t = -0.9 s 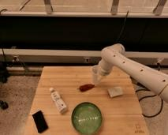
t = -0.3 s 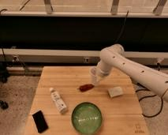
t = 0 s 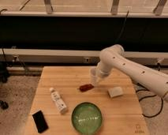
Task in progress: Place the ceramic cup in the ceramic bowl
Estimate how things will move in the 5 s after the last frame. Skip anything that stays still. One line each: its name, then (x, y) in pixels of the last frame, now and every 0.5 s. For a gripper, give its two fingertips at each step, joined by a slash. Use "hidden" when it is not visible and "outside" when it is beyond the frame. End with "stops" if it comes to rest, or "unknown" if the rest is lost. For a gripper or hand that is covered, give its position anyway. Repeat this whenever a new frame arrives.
white cup: (95, 76) (94, 78) (93, 80) (93, 82) (92, 84) (91, 85) (91, 87) (89, 90) (89, 91) (88, 93) (88, 94)
robot's right gripper: (96, 82)/(96, 81) (95, 84)/(95, 83) (94, 86)/(94, 85) (94, 88)/(93, 87) (93, 90)/(93, 89) (93, 92)/(93, 91) (93, 93)/(92, 92) (92, 96)/(92, 95) (91, 98)/(91, 97) (91, 100)/(91, 99) (91, 102)/(90, 101)

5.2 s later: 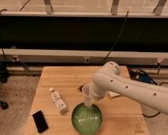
white cup: (88, 95) (88, 96) (87, 96) (88, 97) (88, 97) (88, 98) (88, 99) (88, 101) (88, 103) (88, 104) (88, 105)
robot's right gripper: (91, 102)/(90, 101) (90, 104)/(90, 102) (90, 105)/(90, 104) (90, 106)/(90, 105) (90, 107)/(90, 106) (90, 108)/(89, 107) (89, 109)/(89, 108) (89, 110)/(89, 109) (89, 111)/(89, 109) (90, 112)/(89, 110) (91, 118)/(87, 107)

